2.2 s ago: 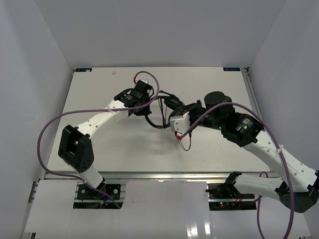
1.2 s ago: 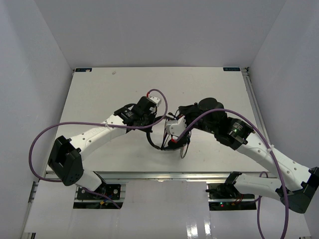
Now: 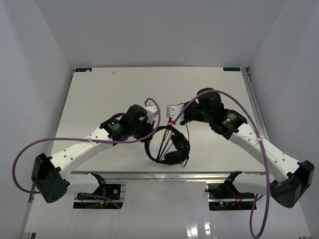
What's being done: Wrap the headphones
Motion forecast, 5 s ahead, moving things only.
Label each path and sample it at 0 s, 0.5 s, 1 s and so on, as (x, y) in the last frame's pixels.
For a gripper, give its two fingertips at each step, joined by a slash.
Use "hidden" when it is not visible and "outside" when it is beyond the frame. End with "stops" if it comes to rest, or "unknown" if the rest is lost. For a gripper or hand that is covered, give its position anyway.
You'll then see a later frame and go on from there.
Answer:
black wired headphones: (167, 145) (165, 142) (159, 140) (162, 144) (165, 147) (165, 144) (166, 143) (166, 143) (166, 142) (165, 143) (163, 146)
robot's left gripper: (151, 138)/(152, 138) (148, 133)/(149, 134) (140, 131)/(141, 131) (144, 138)/(145, 139) (148, 140)/(149, 141) (147, 140)/(148, 140) (148, 138)/(149, 138) (149, 138)/(150, 138) (148, 137)/(149, 137) (146, 138)/(147, 138) (146, 139)/(147, 140)
robot's right gripper: (175, 108)/(175, 107) (180, 107)/(180, 106) (183, 108)/(184, 106) (182, 117)/(183, 113) (182, 122)/(184, 114) (195, 139)/(192, 124) (193, 149)/(189, 137) (189, 144)/(188, 141) (194, 148)/(191, 138) (194, 145)/(191, 135) (191, 148)/(187, 137)

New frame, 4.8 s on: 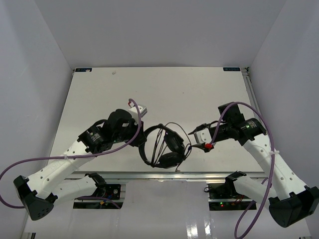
black wired headphones: (163, 146) (164, 146) (165, 145) (166, 146) (166, 146) (165, 146) (164, 143) (164, 139) (162, 145) (160, 153) (161, 154)
robot's right gripper: (191, 146)/(188, 135) (191, 150)/(188, 139) (190, 151)/(188, 145) (188, 144)/(188, 142) (190, 128)/(190, 128) (188, 119)/(188, 119) (187, 115)/(187, 115) (184, 129)/(184, 129) (189, 113)/(189, 113) (197, 102)/(197, 102) (195, 112)/(195, 112)

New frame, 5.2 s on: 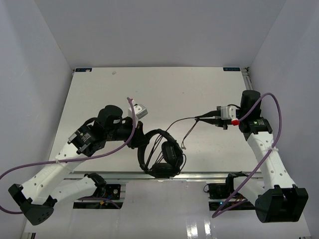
black wired headphones: (161, 153) (171, 139) (181, 120) (183, 116) (181, 118) (179, 119) (179, 116) stops
robot's left gripper: (149, 141)/(149, 142) (155, 131)/(156, 131) (163, 121)/(164, 121) (164, 119)/(165, 119) (163, 122)/(164, 122) (162, 123)/(163, 123) (162, 121)/(163, 121) stops
robot's right gripper: (195, 117)/(195, 117) (190, 132)/(190, 132) (189, 136)/(189, 136) (188, 137)/(187, 136) (188, 143)/(187, 141) (189, 149)/(185, 136) (184, 150)/(185, 137) (178, 153)/(182, 140) (171, 153)/(176, 140) (171, 148)/(174, 138) (170, 144)/(171, 144)

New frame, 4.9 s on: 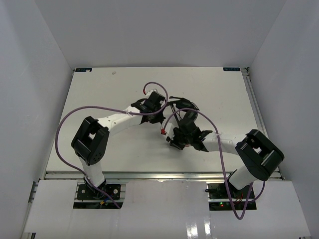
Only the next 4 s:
black wired headphones: (179, 115) (178, 118) (178, 120) (179, 124) (176, 125) (172, 126) (165, 126) stops
robot's left gripper: (161, 120)/(162, 120) (160, 122)/(161, 122) (160, 124)/(161, 124) (163, 127)/(164, 126) (159, 129)/(160, 129) (155, 129)/(156, 129) (146, 128)/(147, 128) (140, 128)/(153, 127) (135, 120)/(150, 120)
robot's right gripper: (170, 144)/(171, 143) (171, 147)/(171, 147) (172, 137)/(172, 137) (170, 128)/(170, 128) (175, 120)/(175, 120) (173, 120)/(173, 120) (166, 112)/(166, 112) (167, 112)/(175, 106) (189, 120)/(199, 109)

